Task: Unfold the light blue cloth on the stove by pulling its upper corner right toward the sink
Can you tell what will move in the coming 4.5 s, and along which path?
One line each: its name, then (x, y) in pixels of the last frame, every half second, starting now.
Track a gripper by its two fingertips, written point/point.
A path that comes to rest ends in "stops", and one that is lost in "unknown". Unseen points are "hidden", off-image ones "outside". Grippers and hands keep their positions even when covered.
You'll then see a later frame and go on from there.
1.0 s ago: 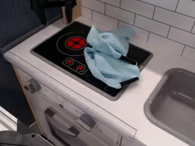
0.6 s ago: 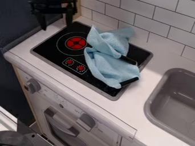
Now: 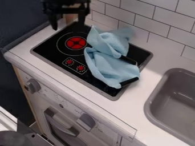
light blue cloth: (110, 57) (110, 57) (110, 57) (111, 58) (113, 59) (122, 57) (126, 58) (128, 59) stops
black robot gripper: (55, 30)/(81, 29) (73, 29)/(99, 29) (86, 41)/(106, 41) (97, 43)/(104, 42) (122, 40)/(130, 40) (165, 51)/(173, 52) (174, 65)/(181, 66) (172, 65)/(188, 70) (165, 53)/(187, 59) (140, 36)/(167, 43)

